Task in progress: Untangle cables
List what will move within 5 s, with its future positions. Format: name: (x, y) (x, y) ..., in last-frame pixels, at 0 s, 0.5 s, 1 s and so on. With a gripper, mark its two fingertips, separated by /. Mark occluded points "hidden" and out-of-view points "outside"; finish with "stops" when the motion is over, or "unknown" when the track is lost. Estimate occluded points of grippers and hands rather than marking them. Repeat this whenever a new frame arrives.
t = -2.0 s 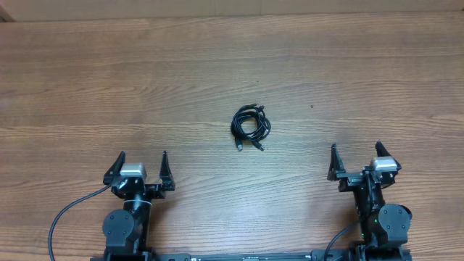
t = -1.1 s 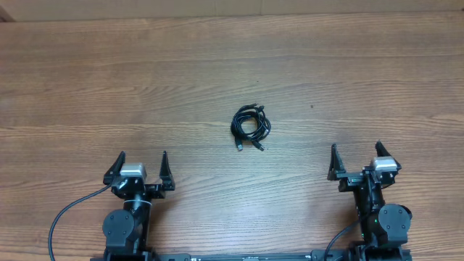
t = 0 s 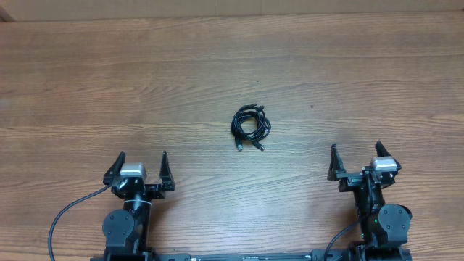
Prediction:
robot's left gripper: (125, 153)/(164, 153) (133, 139)/(175, 151) (121, 129)/(171, 147) (174, 104)/(210, 115) (195, 103)/(233, 104) (214, 122)/(242, 118) (213, 117)/(241, 115) (219, 120)/(251, 120) (220, 118)/(252, 119) (223, 110)/(247, 111) (222, 121)/(241, 121)
robot's right gripper: (335, 149)/(375, 145) (335, 149)/(375, 145) (335, 149)/(375, 145) (335, 149)/(375, 145) (335, 149)/(375, 145) (335, 149)/(375, 145) (335, 149)/(375, 145) (311, 162)/(343, 145) (333, 165)/(373, 141) (309, 151)/(331, 123) (299, 131)/(314, 130)

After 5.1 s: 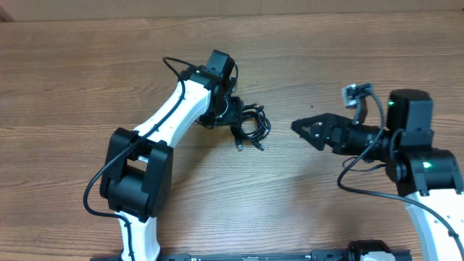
black cable bundle: (250, 126) (250, 126) (250, 127) (251, 128) (251, 128) (251, 125) (252, 117) (253, 110) (252, 106) (246, 106) (254, 103)
robot's left gripper: (222, 122)/(241, 122) (224, 126)/(238, 125) (232, 131)/(237, 130) (227, 125)/(235, 124) (229, 123)/(236, 122) (231, 126)/(234, 126) (232, 123)/(232, 123) (240, 92)/(240, 92) (255, 72)/(255, 72) (240, 54)/(240, 54) (245, 21)/(246, 21)
robot's right gripper: (295, 132)/(311, 132) (286, 135)/(307, 135) (287, 135)/(307, 135) (287, 134)/(308, 134) (287, 133)/(308, 134) (287, 134)/(308, 135) (287, 133)/(308, 134) (293, 127)/(317, 130) (294, 127)/(317, 131) (291, 126)/(315, 132) (276, 121)/(298, 115)

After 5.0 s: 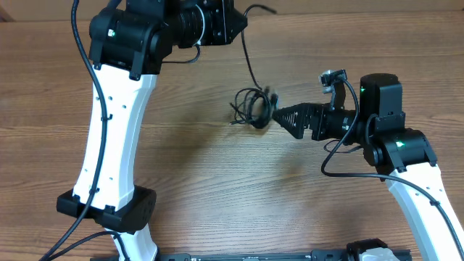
black cable bundle: (254, 103) (237, 109) (222, 93) (250, 124) (235, 119) (238, 115) (247, 122) (250, 124) (245, 124) (241, 124) (241, 121)
robot's left gripper: (245, 21)/(246, 21) (225, 3)/(225, 3) outside (243, 6)/(243, 6) (225, 19)/(225, 19) (225, 29)/(233, 29) (183, 46)/(222, 43) (178, 52)/(224, 47) (170, 52)/(216, 45) stops
robot's right gripper: (276, 121)/(298, 115) (278, 123)/(301, 115) (281, 122)/(307, 117) (282, 124)/(307, 120) (282, 122)/(307, 119) (281, 121)/(306, 121) (277, 118)/(301, 122) (251, 121)/(278, 122) (240, 136)/(261, 128) (237, 131)/(255, 122) (237, 134)/(250, 124)

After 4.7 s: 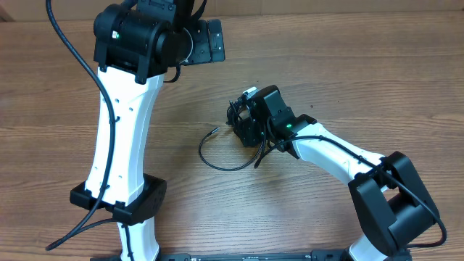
black cable bundle: (241, 123) (241, 120) (239, 110) (228, 83) (228, 81) (229, 80) (205, 80) (202, 75) (234, 81) (243, 85) (245, 90)
robot's left gripper: (170, 52)/(216, 45) (170, 52)/(216, 45) (170, 52)/(216, 45) (172, 52)/(218, 46) (189, 66)/(232, 65) (218, 74)/(227, 74) (199, 73)/(199, 73) (184, 68)/(185, 68) (230, 75)/(230, 75) (237, 79)/(238, 79) (243, 81)/(244, 81)
robot's right gripper: (237, 132)/(254, 121) (241, 131)/(245, 128) (237, 106)/(237, 106) (242, 77)/(242, 77) (239, 68)/(239, 68) (249, 64)/(249, 64) (298, 58)/(298, 58) (324, 52)/(342, 53) (243, 92)/(273, 72) (244, 107)/(264, 89) (244, 99)/(255, 88)

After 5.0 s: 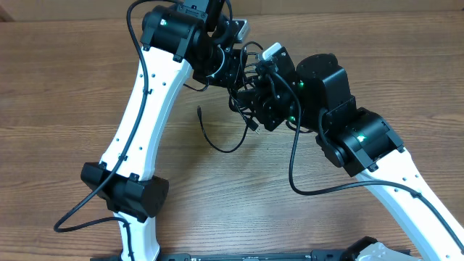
black cable bundle: (245, 90) (244, 95) (249, 85) (224, 101) (220, 110) (247, 110) (243, 106) (238, 104) (239, 104) (248, 109) (249, 110)
robot's left gripper: (243, 81)/(244, 81) (243, 82)/(243, 82) (230, 77)/(231, 77) (183, 72)/(184, 72) (236, 76)/(236, 76) (252, 80)/(253, 80) (243, 71)/(244, 71) (236, 68)/(236, 68) (245, 72)/(245, 72) (261, 80)/(261, 80) (243, 77)/(246, 77)
robot's right gripper: (244, 99)/(255, 88) (250, 85)/(250, 85) (288, 59)/(288, 59) (372, 46)/(372, 46) (353, 56)/(353, 56) (324, 68)/(329, 68) (289, 88)/(314, 91) (285, 104)/(308, 107) (276, 95)/(301, 98) (279, 87)/(291, 90) (304, 74)/(304, 74)

